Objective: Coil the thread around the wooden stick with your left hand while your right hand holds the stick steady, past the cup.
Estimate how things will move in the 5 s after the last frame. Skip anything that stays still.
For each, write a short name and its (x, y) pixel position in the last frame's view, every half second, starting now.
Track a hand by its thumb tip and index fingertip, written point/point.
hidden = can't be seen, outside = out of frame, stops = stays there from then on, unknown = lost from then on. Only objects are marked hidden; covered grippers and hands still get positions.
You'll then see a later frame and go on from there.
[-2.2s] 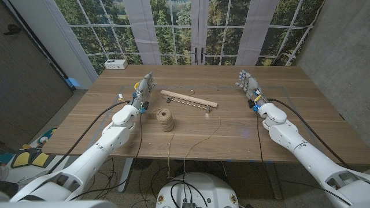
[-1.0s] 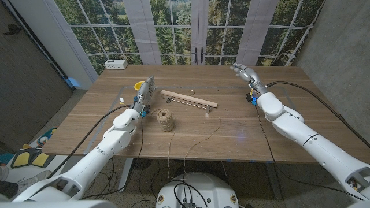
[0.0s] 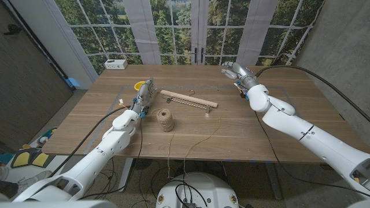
right robot hand: (221, 71)/(222, 64) (217, 73)/(218, 66) (213, 76)/(214, 70) (210, 81)/(211, 74) (207, 85)/(208, 78) (204, 88)/(206, 81) (203, 91)/(204, 85) (201, 94)/(203, 87) (199, 97)/(202, 90) (199, 100)/(202, 93) (202, 102)/(204, 96)

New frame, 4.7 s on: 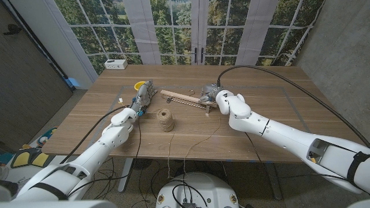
wooden clip hanger: (188, 101) (188, 101) (190, 100) (192, 98) (197, 95) (199, 92) (201, 83) (201, 80) (202, 77) stops
left robot hand: (157, 90)/(151, 80) (157, 90)/(152, 79) (158, 89)/(153, 79) (158, 89)/(153, 78) (159, 88)/(154, 77) (158, 88)/(154, 77) (156, 87)/(153, 76) (157, 83)/(154, 74) (160, 83)/(156, 74) (165, 91)/(163, 76) (169, 101)/(171, 83)
right robot hand: (200, 101)/(202, 94) (203, 103)/(205, 97) (205, 102)/(207, 96) (207, 102)/(208, 96) (210, 101)/(211, 94) (212, 99)/(214, 92) (214, 95)/(217, 87) (216, 94)/(218, 85) stops

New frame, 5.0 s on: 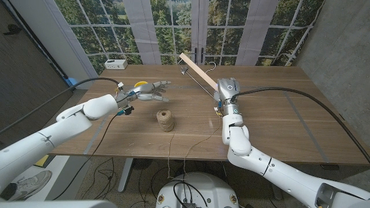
spool of twine: (165, 120) (165, 120) (165, 120) (165, 120) (165, 120) (166, 119) (168, 117) (169, 113) (170, 101) (167, 89) (158, 80)
left robot hand: (169, 101)/(171, 83) (170, 112)/(175, 90) (169, 120)/(176, 98) (166, 124)/(177, 104) (164, 124)/(175, 107) (164, 125)/(174, 110) (166, 124)/(176, 111) (168, 122)/(175, 107) (172, 109)/(178, 96) (171, 97)/(174, 83) (163, 88)/(162, 73)

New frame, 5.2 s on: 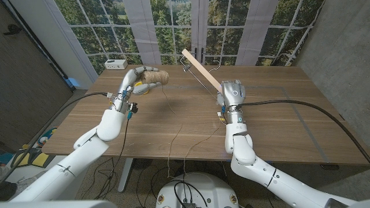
wooden clip hanger: (205, 75) (204, 68) (204, 66) (205, 66) (204, 67) (198, 70) (190, 75) (185, 79) (180, 81) (176, 79) (173, 78)
spool of twine: (156, 77) (151, 73) (148, 66) (145, 55) (142, 43) (143, 33) (148, 25) (155, 19) (162, 15) (171, 16) (179, 17)
left robot hand: (161, 84)/(158, 70) (156, 77)/(151, 64) (153, 68)/(149, 57) (149, 56)/(145, 46) (145, 44)/(140, 33) (147, 34)/(142, 22) (152, 25)/(147, 14) (159, 20)/(155, 7) (166, 15)/(163, 2) (174, 16)/(171, 3) (183, 18)/(179, 4)
right robot hand: (220, 94)/(223, 84) (219, 88)/(223, 79) (219, 86)/(223, 78) (220, 86)/(224, 78) (219, 87)/(224, 80) (216, 89)/(220, 81) (212, 93)/(214, 84) (209, 95)/(211, 87) (205, 96)/(207, 88) (202, 94)/(204, 85) (199, 92)/(200, 83)

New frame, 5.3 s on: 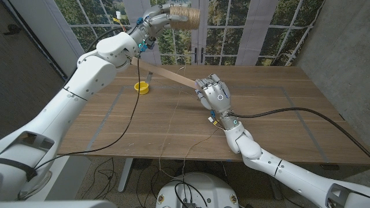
wooden clip hanger: (171, 77) (179, 70) (191, 61) (205, 55) (209, 47) (213, 39) (213, 36) (206, 39) (199, 43) (192, 49) (185, 59)
spool of twine: (184, 18) (182, 22) (173, 22) (172, 29) (174, 40) (176, 52) (175, 58) (171, 58) (166, 58) (163, 55) (162, 48)
left robot hand: (188, 18)/(185, 5) (186, 24)/(184, 9) (177, 24)/(175, 9) (176, 31)/(173, 16) (177, 41)/(175, 29) (178, 52)/(176, 42) (177, 58)/(175, 49) (173, 58)/(171, 50) (168, 57)/(166, 50) (166, 54)/(163, 47) (165, 47)/(163, 39)
right robot hand: (197, 91)/(198, 81) (201, 85)/(203, 76) (211, 77)/(213, 69) (221, 70)/(224, 62) (225, 66)/(230, 57) (230, 62)/(235, 53) (231, 60)/(237, 51) (226, 63)/(232, 53) (222, 65)/(227, 55) (217, 69)/(221, 59) (212, 75)/(215, 66)

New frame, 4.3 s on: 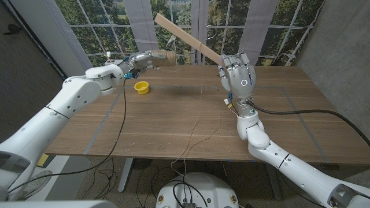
wooden clip hanger: (194, 44) (188, 55) (182, 65) (180, 69) (179, 72) (179, 74) (187, 71) (197, 67) (202, 62) (206, 56) (208, 54)
spool of twine: (164, 58) (163, 51) (161, 44) (166, 41) (171, 40) (176, 38) (179, 42) (180, 47) (178, 53) (174, 59) (171, 64)
left robot hand: (166, 57)/(164, 50) (165, 50)/(163, 42) (164, 42)/(162, 35) (168, 40)/(166, 31) (174, 38)/(172, 29) (179, 37)/(178, 28) (181, 41)/(180, 31) (182, 47)/(182, 36) (179, 53)/(179, 43) (176, 59)/(175, 50) (172, 63)/(170, 57)
right robot hand: (220, 66)/(224, 57) (214, 73)/(217, 63) (209, 79)/(211, 70) (207, 82)/(208, 72) (206, 83)/(206, 74) (205, 85)/(205, 76) (210, 83)/(210, 74) (217, 80)/(217, 71) (222, 77)/(223, 68) (226, 74)/(228, 65) (228, 73)/(231, 64)

